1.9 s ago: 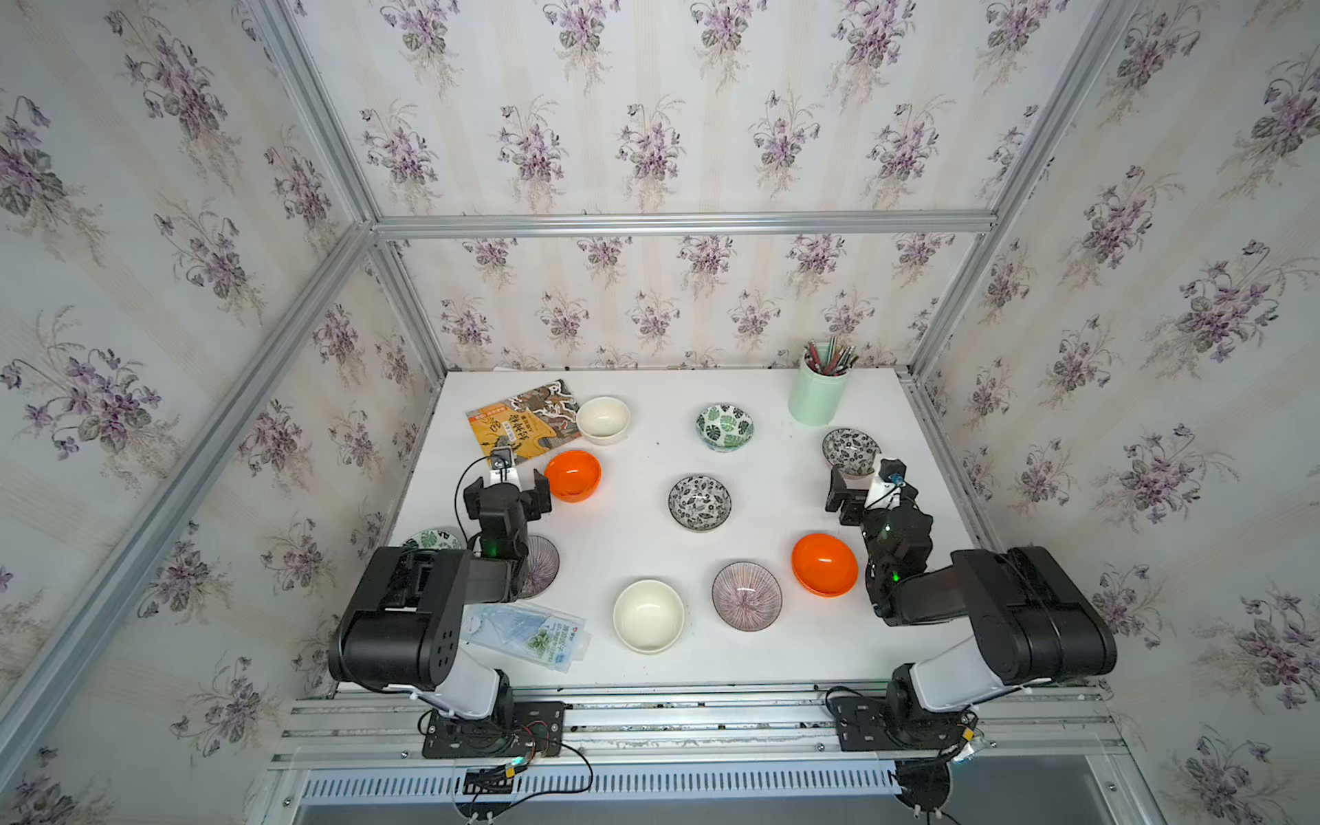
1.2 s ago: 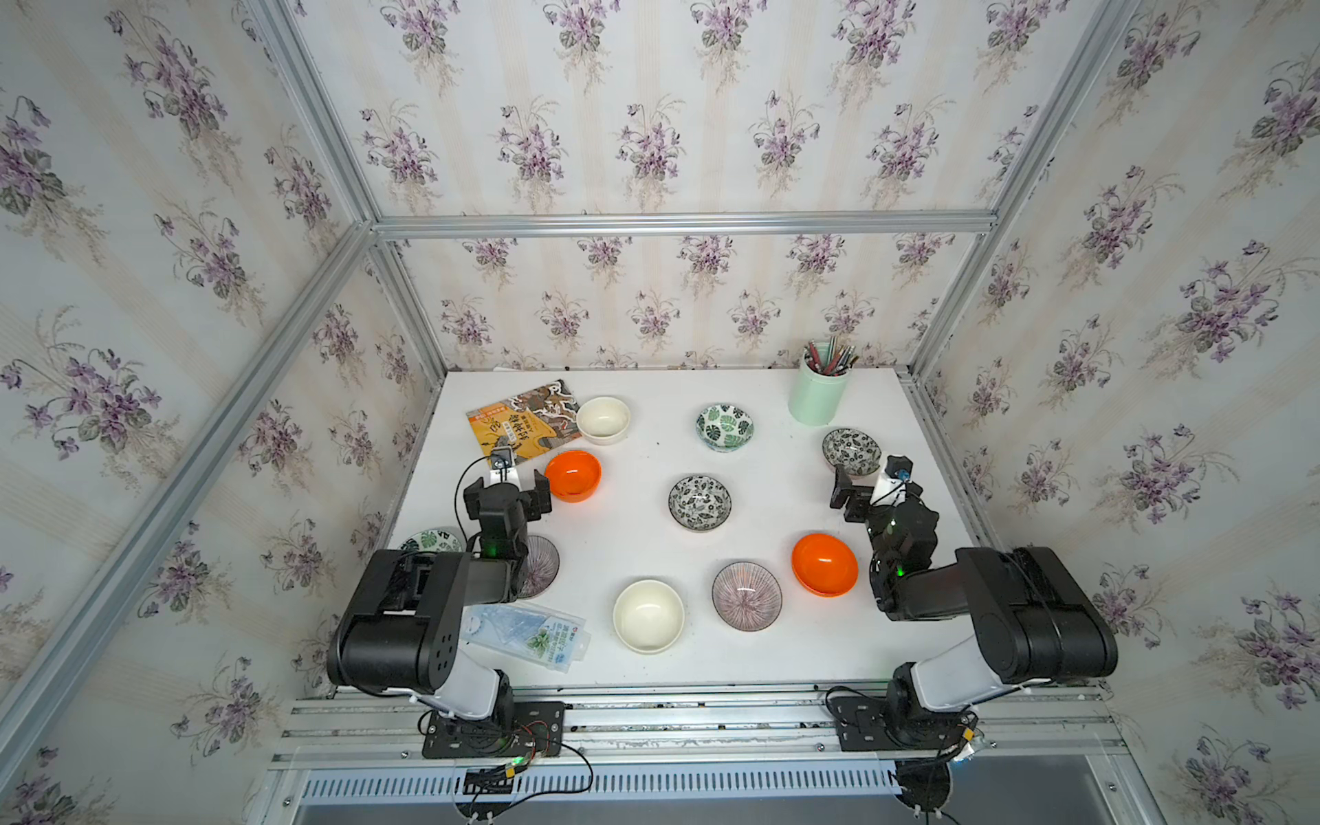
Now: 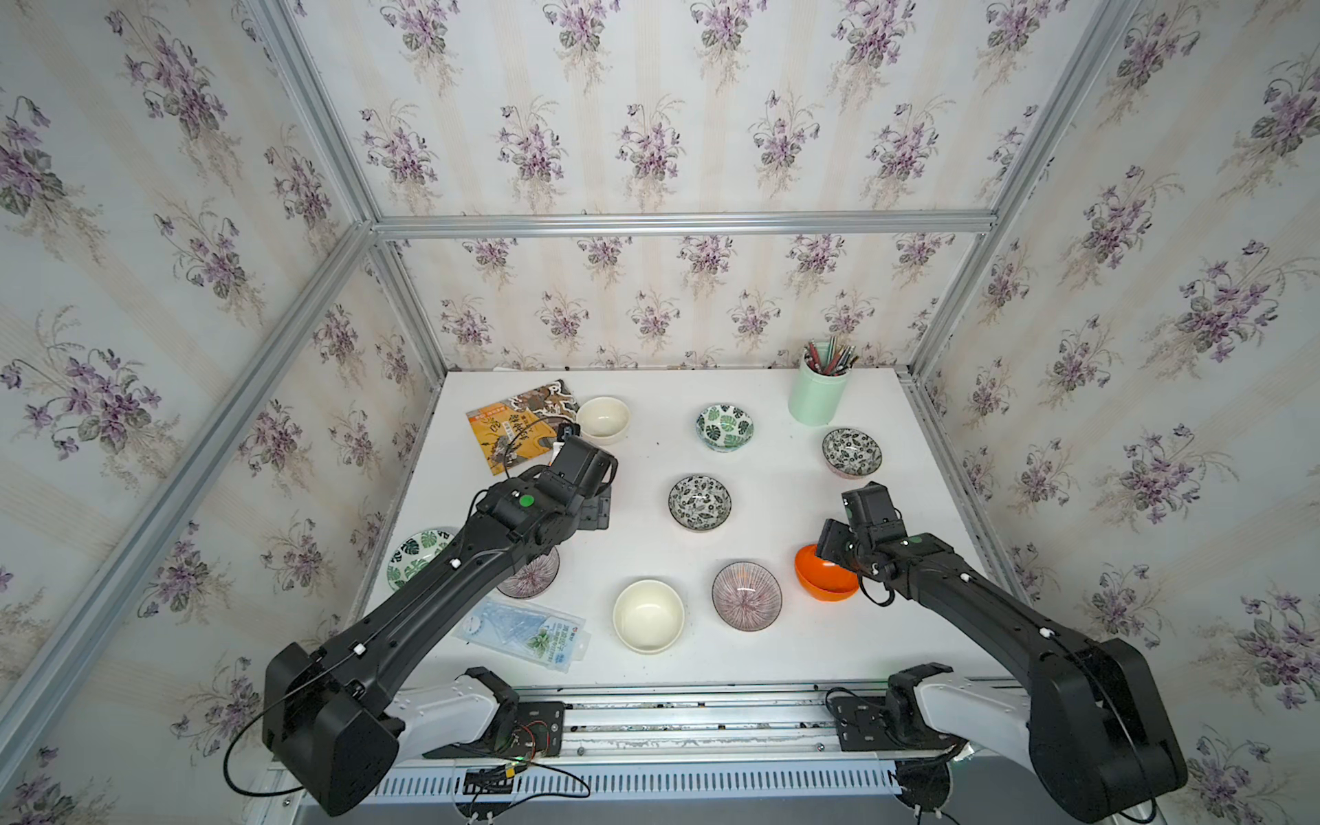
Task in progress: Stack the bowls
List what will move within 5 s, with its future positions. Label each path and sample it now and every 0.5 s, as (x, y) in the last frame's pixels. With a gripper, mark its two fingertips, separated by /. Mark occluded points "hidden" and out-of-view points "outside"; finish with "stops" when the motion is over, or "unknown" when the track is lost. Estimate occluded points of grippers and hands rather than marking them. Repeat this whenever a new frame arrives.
orange bowl: (827, 571) (817, 576) (806, 582) (806, 582) (808, 583) (816, 586) (811, 558) (726, 481) (611, 431) (588, 450) (575, 467)
robot's left gripper: (542, 495)/(595, 498) (550, 479)/(602, 481) (550, 480)/(602, 481) (552, 480)/(605, 480) (552, 482)/(604, 481) (549, 480)/(601, 478) (548, 480)/(600, 478) (505, 463)/(554, 445) (459, 507)/(498, 471) stops
robot's right gripper: (822, 540)/(856, 553) (819, 547)/(852, 561) (801, 499)/(836, 507) (775, 559)/(810, 556) (777, 579)/(811, 572) (785, 581)/(806, 576) (793, 582)/(795, 582) (703, 461)/(706, 460) (585, 448)/(587, 445) (565, 472)/(567, 469) (558, 487)/(563, 479)

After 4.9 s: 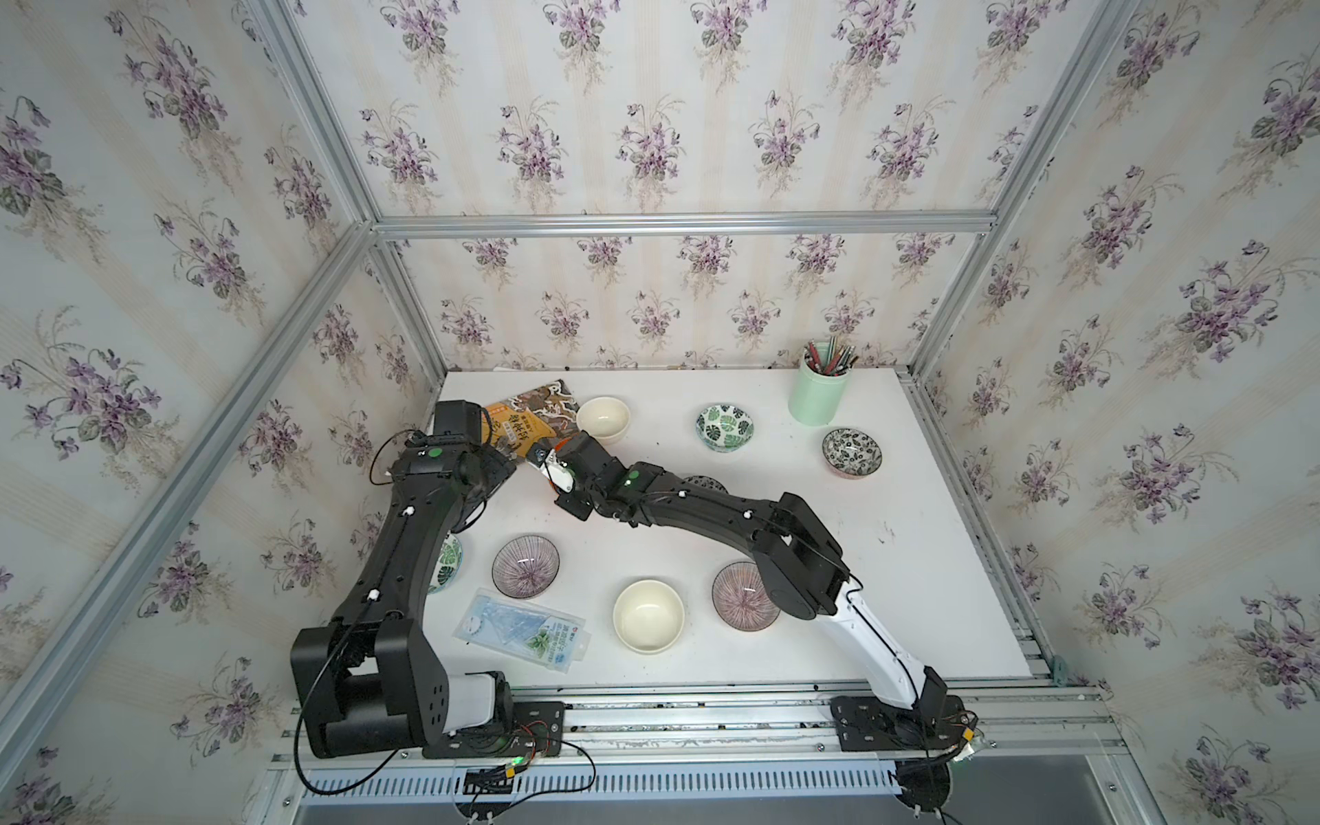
black and white floral bowl: (699, 501) (699, 501) (699, 501) (699, 501) (683, 492) (656, 475) (644, 473) stops
robot's left gripper: (461, 512)/(496, 473) (462, 512)/(498, 474) (500, 495)/(541, 471) (530, 488)/(575, 477) (529, 489)/(574, 478) (530, 492)/(575, 481) (530, 490)/(575, 480) (531, 489)/(576, 479) (568, 481)/(611, 478) stops
robot's right gripper: (560, 486)/(564, 479) (565, 491)/(574, 477) (686, 458)/(706, 450) (724, 495)/(745, 490) (713, 491)/(717, 490) (675, 469)/(679, 468) (661, 471)/(664, 470) (664, 468)/(681, 466) (828, 445)/(850, 456) (871, 461)/(889, 477) (867, 467)/(873, 472)

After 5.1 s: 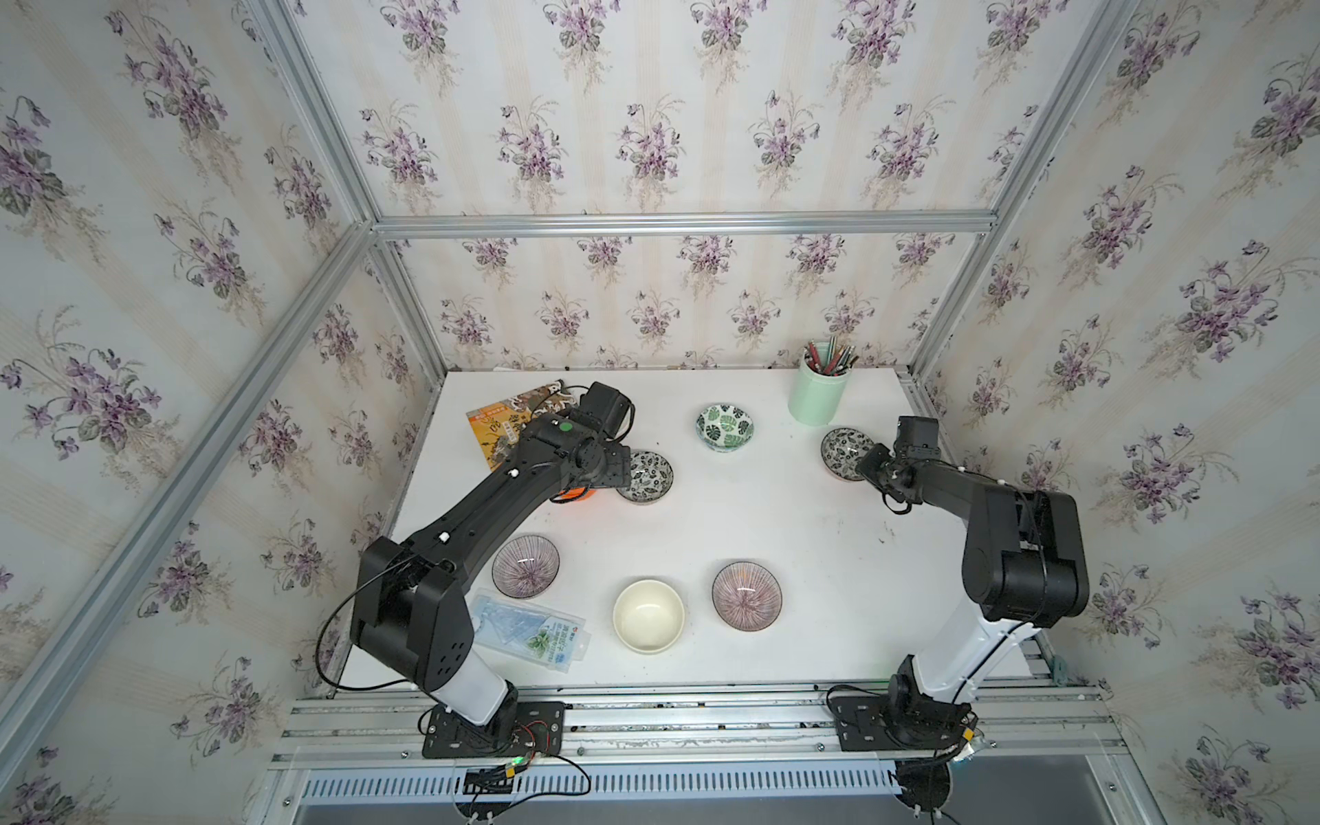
black and white floral bowl: (848, 454) (769, 454) (703, 461) (686, 467) (678, 473) (645, 463) (642, 463) (643, 472) stops
robot's left gripper: (576, 475)/(619, 473) (616, 452)/(658, 454) (640, 470)/(680, 473) (643, 473)/(663, 474) (649, 472)/(652, 472) (607, 473)/(610, 472) (620, 475)/(623, 474) (618, 487)/(621, 486) (620, 485)/(623, 484) (616, 475)/(619, 474) (615, 487)/(621, 485)
robot's right gripper: (868, 468)/(871, 471) (807, 444)/(811, 445) (725, 453)/(728, 453) (708, 460)/(711, 460) (698, 468)/(707, 468) (693, 441)/(717, 439) (701, 447)/(725, 445) (704, 453)/(729, 452) stops

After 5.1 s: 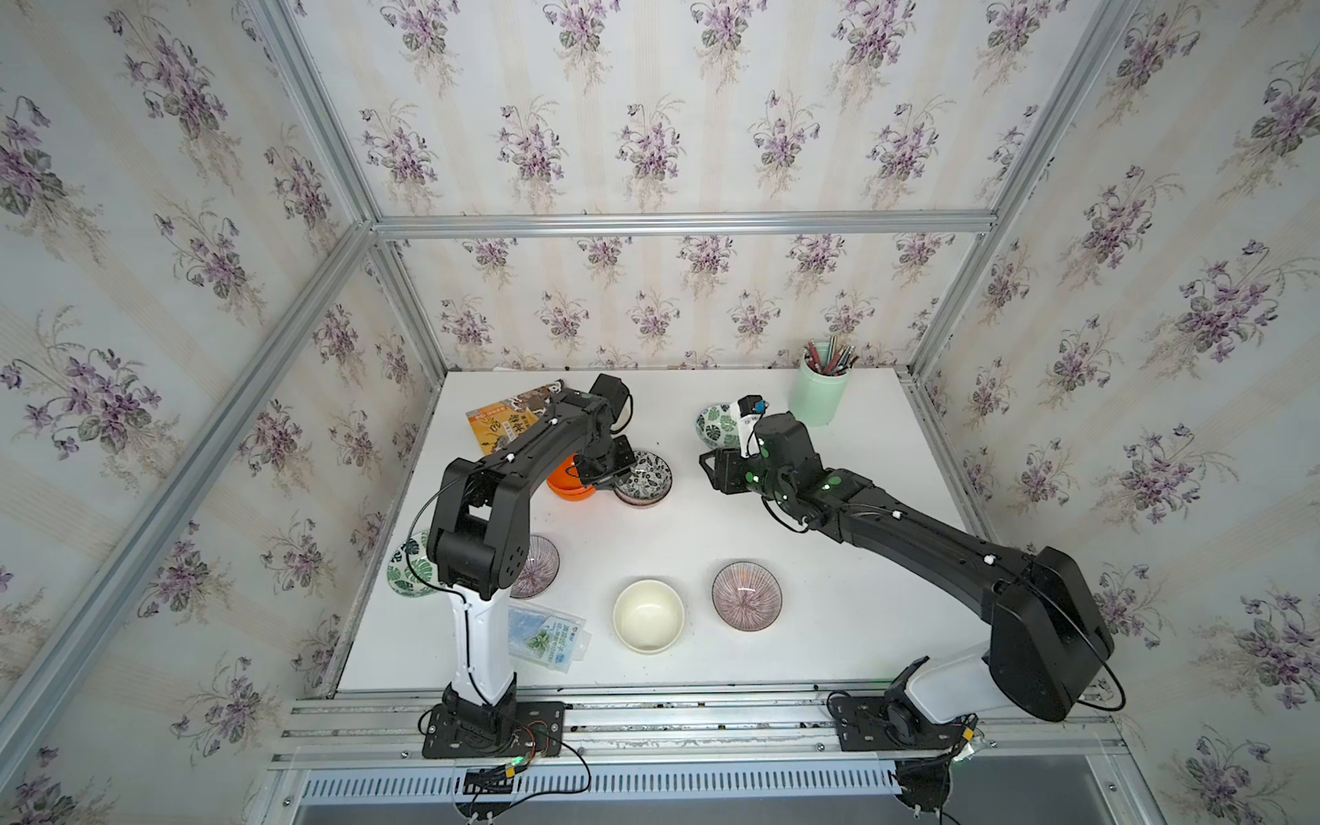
green leaf-patterned bowl: (724, 425) (724, 425) (724, 425) (724, 425) (724, 425) (724, 425) (720, 427) (717, 450) (707, 475) stops
robot's left gripper: (613, 487)/(625, 481) (611, 477)/(631, 469) (607, 481)/(612, 479) (610, 485)/(614, 484) (597, 461)/(611, 457) (550, 474)/(588, 465) (536, 473)/(580, 464) (535, 473)/(578, 464) (534, 470)/(577, 460) stops
robot's right gripper: (702, 459)/(726, 457) (702, 461)/(727, 458) (717, 456)/(741, 456) (717, 464)/(741, 464) (741, 435)/(764, 440) (745, 426)/(765, 432) (743, 430)/(747, 431) (734, 451)/(737, 451) (727, 471)/(730, 471) stops

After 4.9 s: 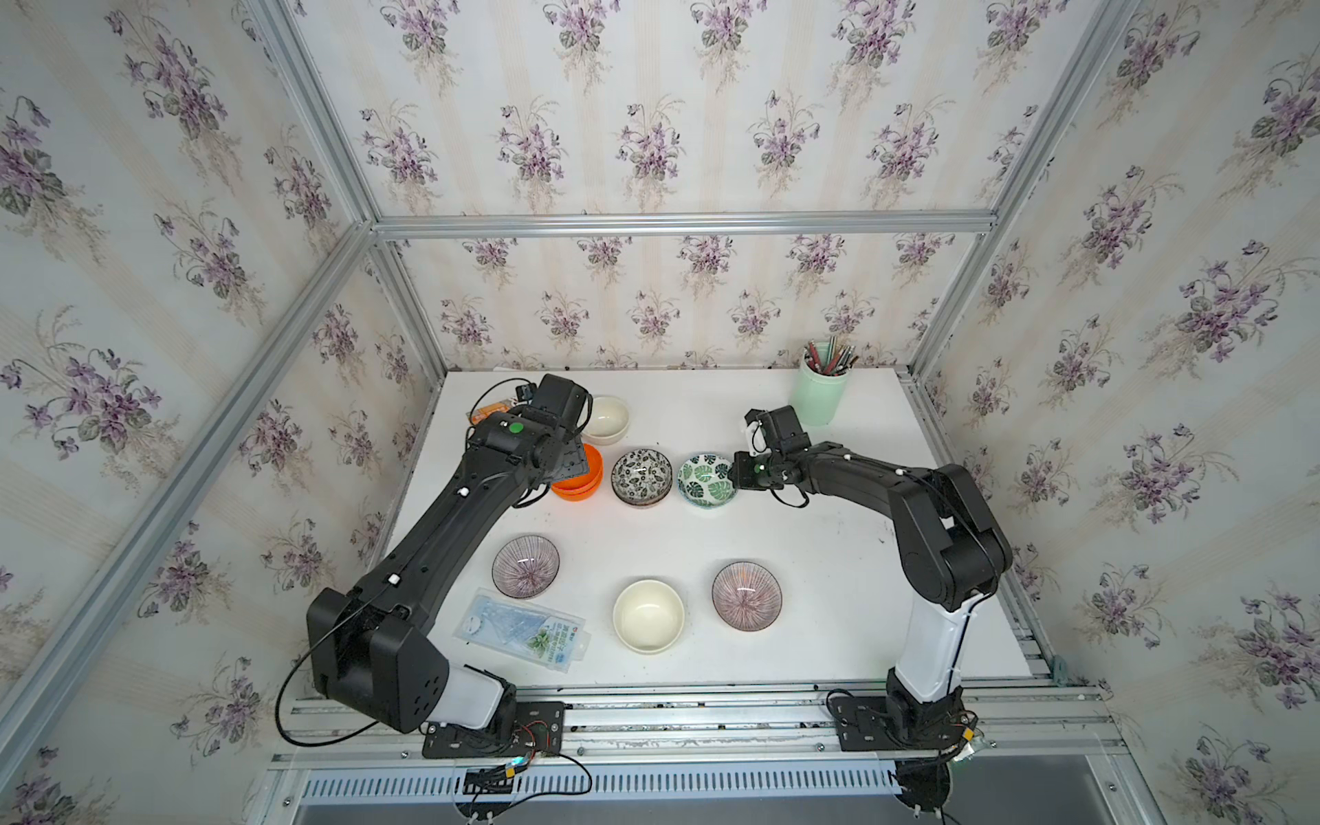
green leaf-patterned bowl: hidden hidden (425, 561) (425, 561) (425, 561) (432, 549) hidden hidden (699, 478) stops
robot's left gripper: (525, 471)/(568, 460) (504, 476)/(547, 461) (437, 553)/(472, 525) (437, 561)/(464, 533) (452, 557)/(470, 539) (455, 542)/(458, 540) (537, 450)/(539, 449) (665, 508)/(666, 512) (679, 515)/(678, 518) (678, 507)/(677, 510) (685, 479)/(678, 514)
robot's right gripper: (730, 475)/(733, 476) (733, 468)/(748, 469) (741, 446)/(758, 446) (735, 458)/(753, 458) (731, 459)/(748, 458) (730, 461)/(747, 460) (732, 440)/(749, 440) (764, 397)/(781, 400) (712, 434)/(728, 432) (702, 462)/(719, 457) (707, 463)/(710, 463)

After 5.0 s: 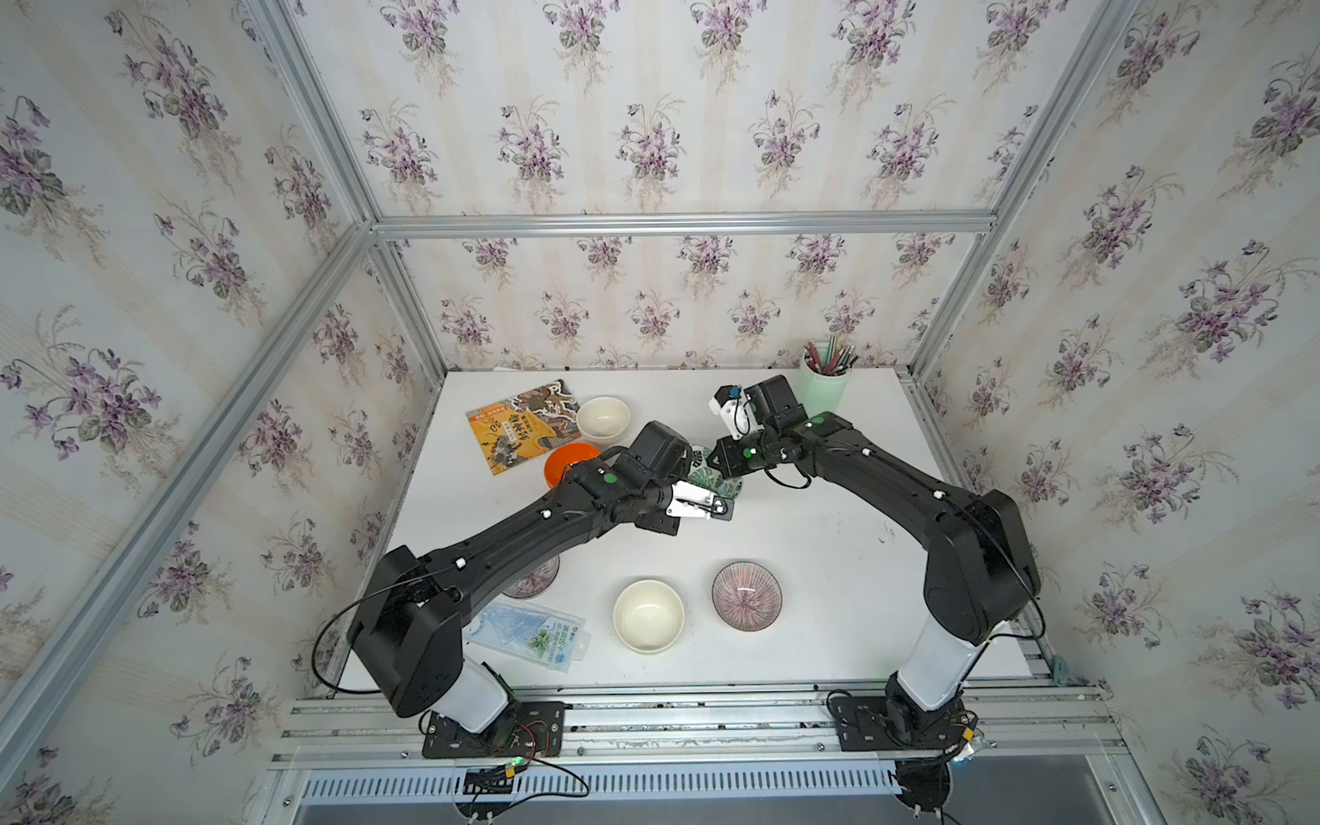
green leaf-patterned bowl: (701, 470) (701, 443) (712, 472) stops
cream bowl: (602, 419) (602, 419) (602, 419) (602, 419) (602, 419) (602, 419) (602, 419) (602, 419) (602, 419) (604, 410) (659, 409)
robot's left gripper: (685, 473)/(678, 515) (670, 430)/(682, 487) (562, 367)/(617, 394) (547, 385)/(604, 401) (546, 389)/(603, 403) (537, 390)/(592, 396) (547, 406)/(580, 405) (566, 423)/(587, 421) (577, 425)/(585, 424) (583, 414)/(586, 413) (631, 387)/(635, 387)
robot's right gripper: (708, 462)/(710, 462) (727, 436)/(730, 436) (734, 464)/(737, 464) (734, 469)/(737, 469) (729, 458)/(745, 457) (742, 462)/(759, 461) (756, 436)/(775, 436) (754, 445)/(773, 445) (755, 451)/(774, 452) (758, 452)/(777, 452) (764, 406)/(786, 407)

